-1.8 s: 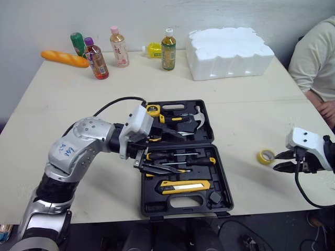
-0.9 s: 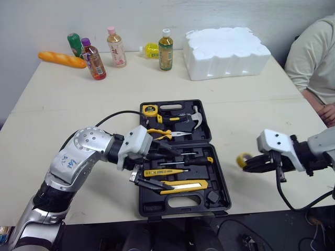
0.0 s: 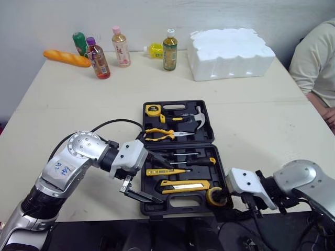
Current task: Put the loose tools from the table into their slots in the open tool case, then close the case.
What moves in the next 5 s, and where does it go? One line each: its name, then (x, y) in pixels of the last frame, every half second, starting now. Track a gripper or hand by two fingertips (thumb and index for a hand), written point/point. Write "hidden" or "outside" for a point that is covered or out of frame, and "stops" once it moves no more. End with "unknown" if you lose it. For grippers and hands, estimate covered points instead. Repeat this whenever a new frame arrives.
yellow tape roll: (216, 197) (217, 197) (215, 197) (214, 197) (214, 195) (215, 192) (216, 189) (216, 189) (215, 188) stops
black plastic tool case: (182, 158) (182, 158) (182, 158) (182, 158) (182, 157) (183, 155) (184, 153) (183, 152) (182, 152) stops
left gripper: (173, 167)/(163, 202) (172, 167)/(161, 201) (169, 166)/(159, 199) (159, 156)/(153, 186) (152, 149)/(149, 172) (150, 145)/(148, 160) (149, 142)/(147, 148) (150, 136)/(149, 140) (153, 130)/(152, 133) (153, 126)/(153, 129) (151, 126)/(151, 130)
right gripper: (214, 193)/(213, 198) (209, 191)/(208, 206) (209, 194)/(210, 198) (216, 179)/(217, 183) (220, 163)/(220, 166) (217, 151)/(218, 154) (215, 139)/(216, 142) (210, 131)/(211, 134) (205, 124)/(206, 127) (201, 126)/(201, 129) (202, 124)/(203, 127)
human hand: (328, 108)/(322, 117) (329, 110)/(324, 118) (327, 112)/(321, 120) (325, 111)/(319, 119) (325, 109)/(319, 118) (326, 108)/(320, 116) (327, 106)/(321, 114) (327, 105)/(320, 113) (326, 104)/(320, 113) (327, 104)/(320, 113) (324, 103)/(317, 112)

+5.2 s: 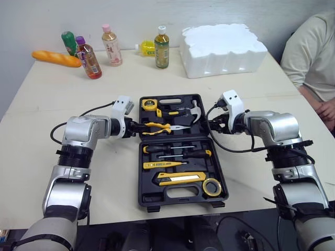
yellow tape roll: (212, 187) (214, 185) (213, 178) (206, 162) hidden hidden hidden hidden hidden hidden hidden
black plastic tool case: (179, 152) (180, 149) (181, 140) (180, 122) (177, 148) (181, 148) (184, 147) (190, 147) (197, 149) (199, 151) (201, 156)
left gripper: (150, 127)/(150, 130) (150, 126)/(149, 129) (149, 120)/(148, 123) (135, 113)/(139, 120) (101, 147)/(112, 164) (121, 128)/(126, 137) (142, 112)/(143, 114) (155, 118)/(156, 121) (156, 127)/(157, 131) (161, 129)/(161, 132) (159, 145)/(159, 148)
right gripper: (203, 123)/(203, 127) (204, 121)/(204, 125) (207, 115)/(207, 119) (219, 114)/(217, 120) (237, 159)/(233, 176) (229, 175)/(228, 184) (222, 185)/(222, 188) (221, 173)/(221, 177) (234, 167)/(235, 170) (245, 166)/(245, 169) (236, 162)/(237, 164)

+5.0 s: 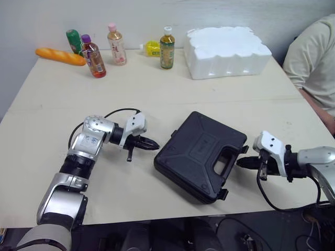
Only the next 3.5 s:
left gripper: (159, 145)/(159, 148) (196, 141)/(195, 144) (232, 136)/(230, 140) (226, 136)/(224, 139) (209, 144)/(208, 147) (199, 145)/(197, 151) (190, 145)/(187, 154) (182, 144)/(178, 157)
right gripper: (236, 162)/(237, 164) (240, 156)/(241, 158) (244, 150)/(244, 152) (239, 147)/(239, 149) (236, 161)/(236, 163) (242, 163)/(240, 168) (249, 161)/(244, 171) (255, 159)/(249, 173)

